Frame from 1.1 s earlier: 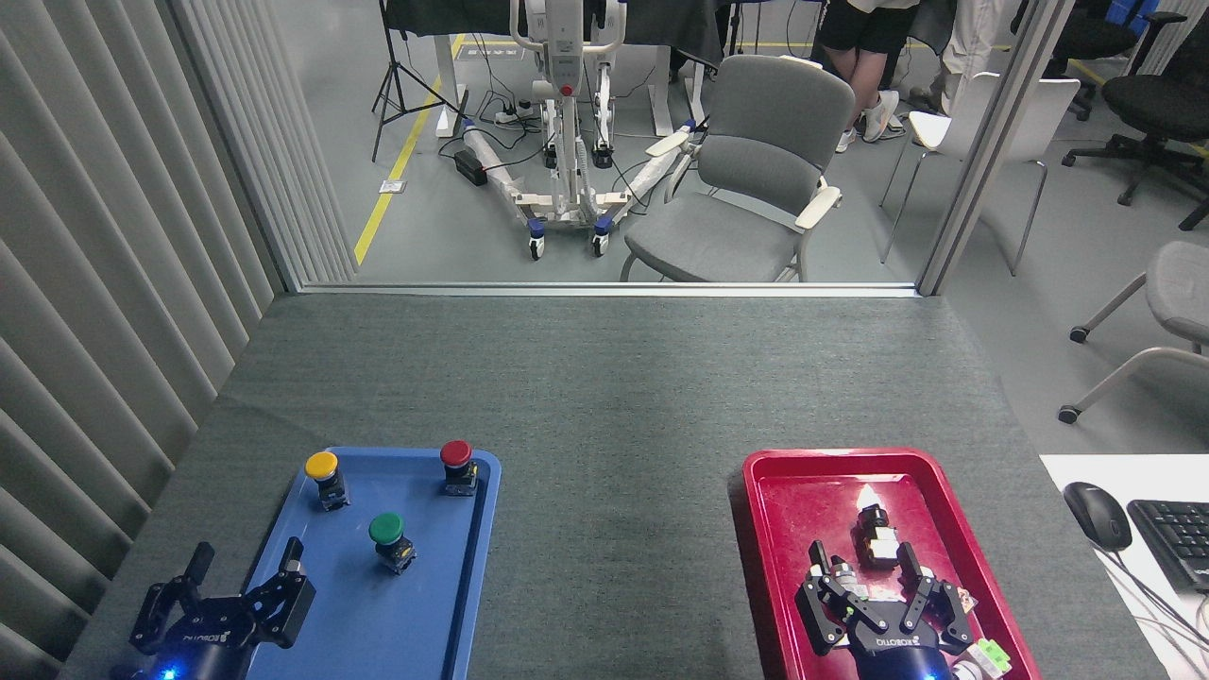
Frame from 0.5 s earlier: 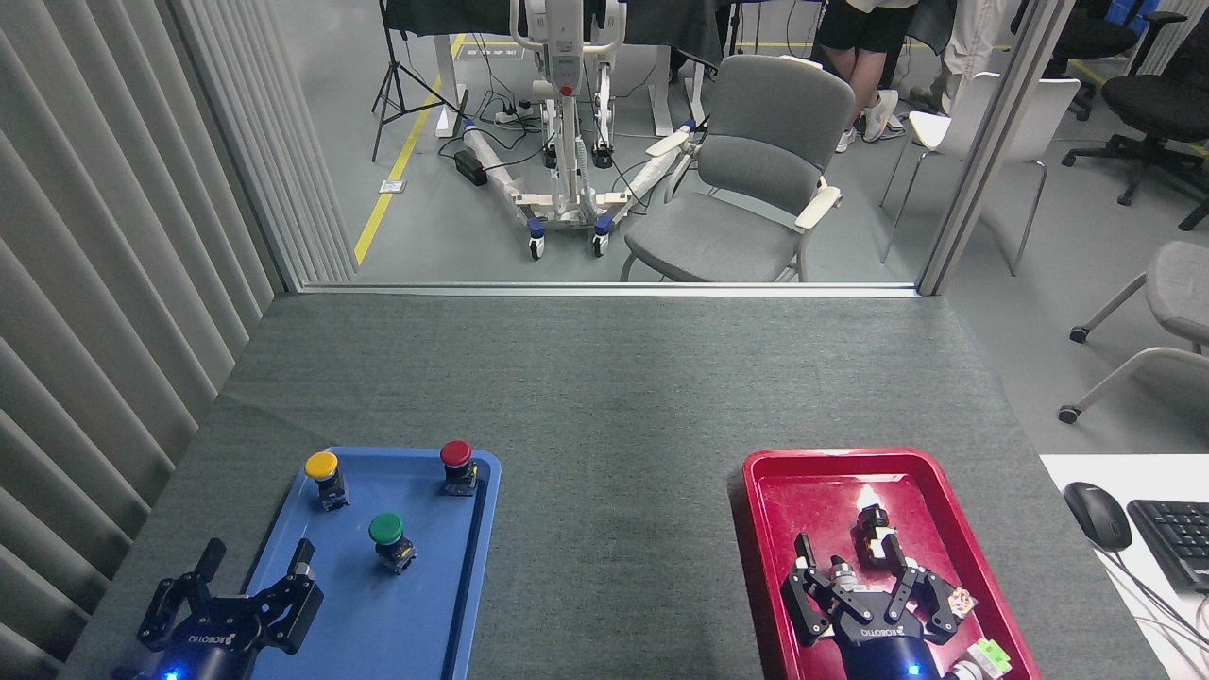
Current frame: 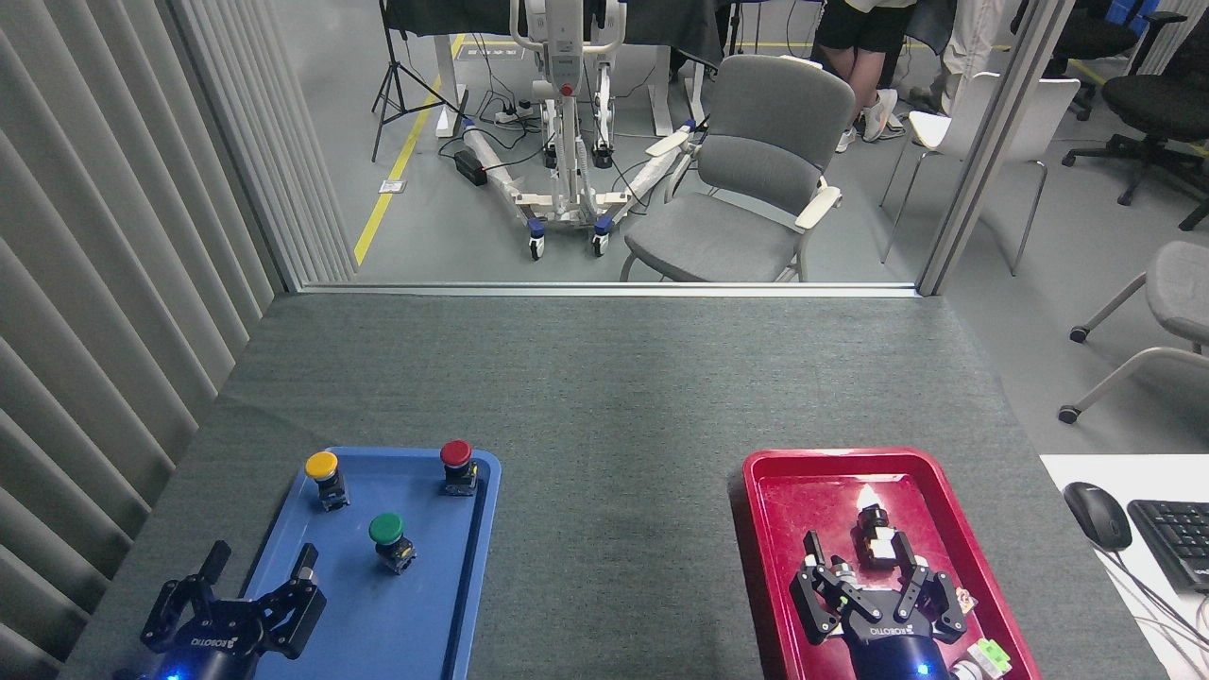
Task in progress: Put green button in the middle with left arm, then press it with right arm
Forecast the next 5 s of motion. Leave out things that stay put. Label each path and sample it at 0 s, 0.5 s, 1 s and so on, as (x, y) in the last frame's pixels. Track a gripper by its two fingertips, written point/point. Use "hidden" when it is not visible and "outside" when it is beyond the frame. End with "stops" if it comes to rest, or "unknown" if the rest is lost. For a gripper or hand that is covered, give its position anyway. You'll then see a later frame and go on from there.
green push button: (391, 542) (391, 542) (391, 542) (391, 542) (391, 542) (396, 536) (470, 511) (630, 526) (635, 547) stops
robot's left gripper: (228, 538)/(308, 541) (231, 539)/(311, 541) (316, 538)/(386, 548) (335, 535)/(403, 549) (359, 527)/(421, 541) (407, 533)/(407, 533) (502, 485)/(502, 485) (643, 524)/(643, 524) (611, 525)/(671, 563) (524, 493)/(593, 527) (366, 532)/(443, 544)
robot's right gripper: (891, 534)/(810, 535) (891, 537)/(810, 536) (907, 535)/(826, 533) (910, 532)/(828, 530) (908, 525)/(826, 524) (916, 520)/(833, 521) (919, 525)/(836, 526) (911, 519)/(833, 520) (840, 513)/(811, 515) (731, 499)/(731, 499) (631, 508)/(631, 508)

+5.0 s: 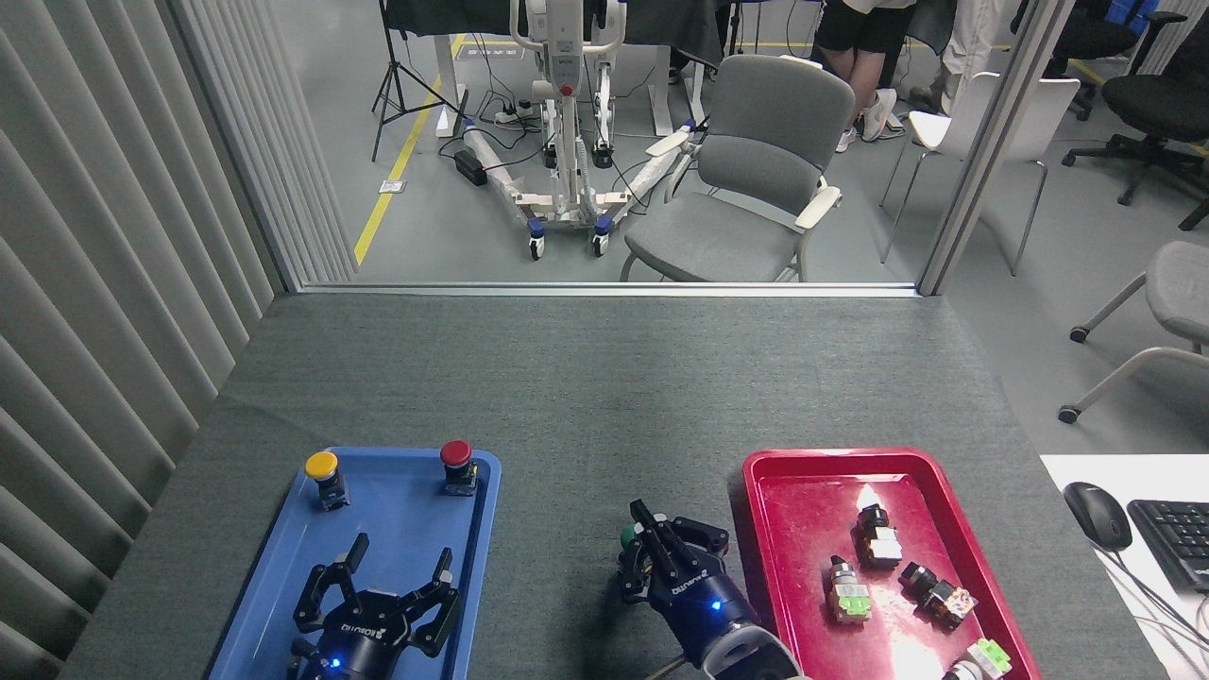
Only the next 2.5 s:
robot's left gripper: (368, 532)/(445, 544) (277, 530)/(360, 529) (232, 541)/(317, 533) stops
robot's right gripper: (633, 506)/(633, 506) (625, 541)/(625, 541) (672, 493)/(601, 515) (791, 487)/(715, 493) (869, 556)/(788, 559) (880, 559)/(797, 560)

